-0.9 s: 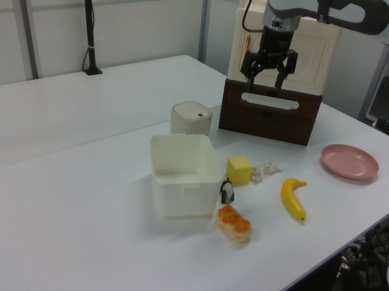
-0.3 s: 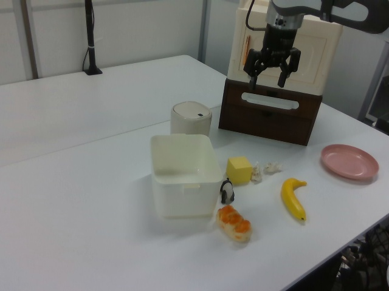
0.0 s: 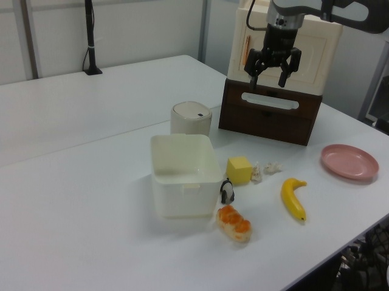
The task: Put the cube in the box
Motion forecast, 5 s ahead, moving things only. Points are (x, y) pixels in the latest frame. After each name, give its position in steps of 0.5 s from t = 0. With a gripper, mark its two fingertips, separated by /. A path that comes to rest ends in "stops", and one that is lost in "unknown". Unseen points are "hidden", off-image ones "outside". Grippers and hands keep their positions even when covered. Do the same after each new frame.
gripper: (280, 86)/(253, 88) (280, 86)/(253, 88) (280, 86)/(253, 88) (277, 90)/(251, 93) (276, 102)/(251, 105) (267, 123)/(243, 125) (259, 140)/(236, 143) (249, 154)/(227, 158) (250, 156)/(228, 160) (250, 158)/(228, 162) (250, 161)/(229, 165)

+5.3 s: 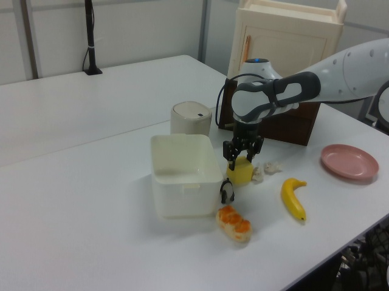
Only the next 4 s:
yellow cube: (240, 170) (238, 161) (231, 133) (212, 118) (188, 144) (182, 182) stops
gripper: (248, 165)/(232, 169) (245, 162)/(232, 165) (242, 122)/(229, 123) (219, 111)/(205, 112) (202, 118)/(181, 123) (215, 121)/(192, 126) (272, 88)/(247, 90) (292, 81)/(267, 83) (291, 82)/(266, 84)

